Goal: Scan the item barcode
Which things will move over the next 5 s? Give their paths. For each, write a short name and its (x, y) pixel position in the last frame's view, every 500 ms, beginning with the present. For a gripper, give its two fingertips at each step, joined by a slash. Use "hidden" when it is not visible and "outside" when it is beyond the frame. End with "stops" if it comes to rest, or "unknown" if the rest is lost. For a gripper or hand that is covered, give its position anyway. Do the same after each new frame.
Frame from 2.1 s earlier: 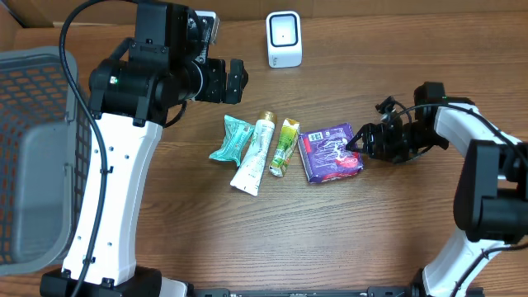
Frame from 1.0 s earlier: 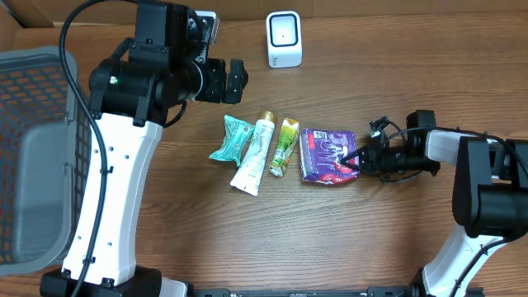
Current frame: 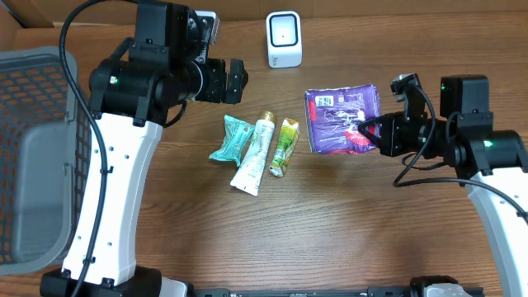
purple packet: (343, 120) (368, 70) (356, 19) (332, 3) (310, 3) (297, 6) (295, 8) (296, 7) (301, 7) (300, 9) (299, 12)
robot's right gripper: (361, 128)/(363, 128) (383, 100)/(385, 100) (370, 16)/(372, 16) (336, 5)/(337, 4) (317, 0)/outside (305, 13)/(306, 12) (301, 16)/(301, 15) (315, 7)/(315, 6) (306, 11)/(306, 10) (309, 13)/(309, 12) (308, 16)/(309, 15)

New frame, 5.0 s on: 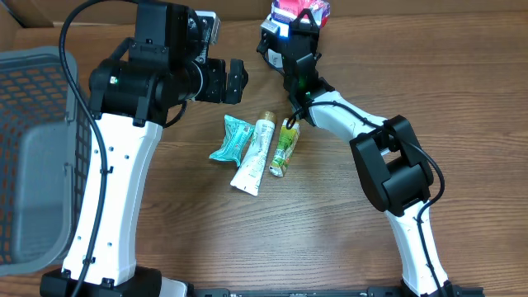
purple packet: (299, 12) (302, 11) (312, 7) (358, 33) (405, 76) (451, 120) (460, 126) stops
green and yellow pouch: (285, 148) (285, 148) (285, 148) (285, 148) (285, 148) (285, 148) (285, 148) (285, 148) (285, 148) (284, 153) (285, 162)
robot's right gripper: (308, 16)/(309, 15) (307, 14)/(308, 13) (322, 10)/(322, 9) (385, 51)/(387, 51) (433, 102)/(433, 103) (468, 129)/(471, 135) (468, 95)/(492, 128) (353, 75)/(386, 89) (277, 103)/(304, 100) (269, 123)/(292, 121) (298, 148)/(321, 149)

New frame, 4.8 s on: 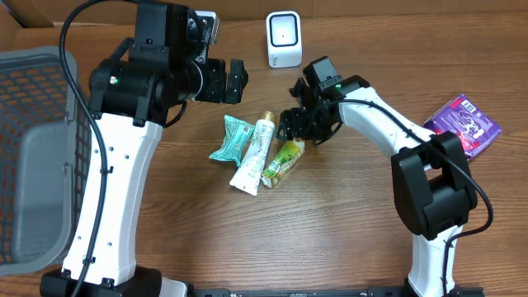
green and yellow pouch: (284, 162) (288, 163) (291, 165) (294, 167) (295, 171) (298, 172) (310, 157) (321, 147) (347, 146) (353, 146) (354, 147)
robot's right gripper: (280, 138)/(303, 138) (318, 160)/(341, 161) (302, 166)/(320, 154) (305, 173)/(316, 160) (298, 179)/(306, 172) (304, 179)/(308, 177) (341, 148)/(349, 147) (309, 155)/(332, 150) (335, 123)/(370, 131) (351, 142)/(379, 154) (339, 151)/(353, 155)

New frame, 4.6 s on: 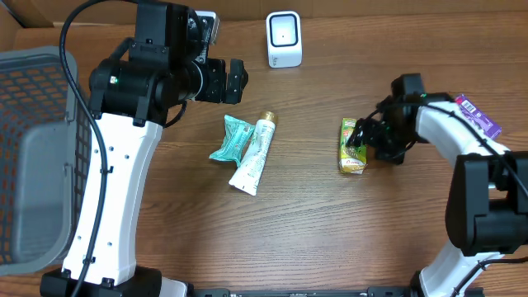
green and yellow pouch: (353, 146) (354, 147) (354, 148) (349, 150) (344, 152) (342, 152) (339, 151) (333, 149) (310, 134) (316, 95) (337, 44)
robot's right gripper: (347, 147)/(374, 157) (341, 155)/(346, 156) (370, 155)/(373, 155) (348, 157)/(366, 153) (328, 159)/(357, 153) (329, 155)/(368, 151) (330, 176)/(361, 171) (339, 170)/(350, 168) (302, 156)/(309, 155) (312, 111)/(314, 113) (323, 85)/(328, 86)

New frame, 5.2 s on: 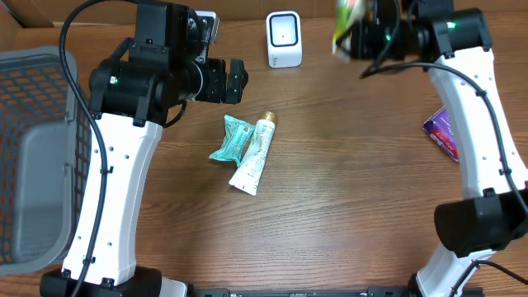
green and yellow pouch: (349, 21) hidden (291, 15) (293, 19) (301, 17) (306, 14) (300, 18) (325, 49) (350, 80) (387, 119) (415, 133)
robot's right gripper: (340, 41)/(349, 41) (318, 17)/(328, 13) (315, 28)/(320, 21) (311, 36)/(315, 29) (322, 32)/(325, 26) (327, 30)/(331, 23) (318, 35)/(321, 29) (321, 32)/(326, 24) (348, 97)/(355, 94) (390, 153)/(398, 153) (403, 153)/(437, 161)

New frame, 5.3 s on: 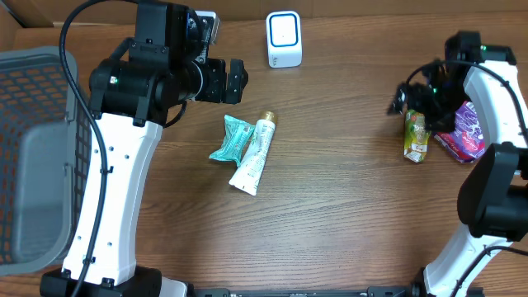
white tube with gold cap: (255, 155) (255, 155) (255, 155) (257, 155) (258, 157) (272, 143) (298, 118) (315, 95) (318, 80) hidden (320, 7)
robot's right gripper: (385, 113)/(420, 127) (302, 120)/(326, 127) (260, 148)/(277, 153) (254, 157)/(271, 162) (255, 158)/(259, 159) (285, 150)/(288, 150) (308, 129)/(311, 128) (312, 106)/(315, 105) (313, 66)/(316, 64) (325, 17)/(328, 16) (313, 12)/(314, 10)

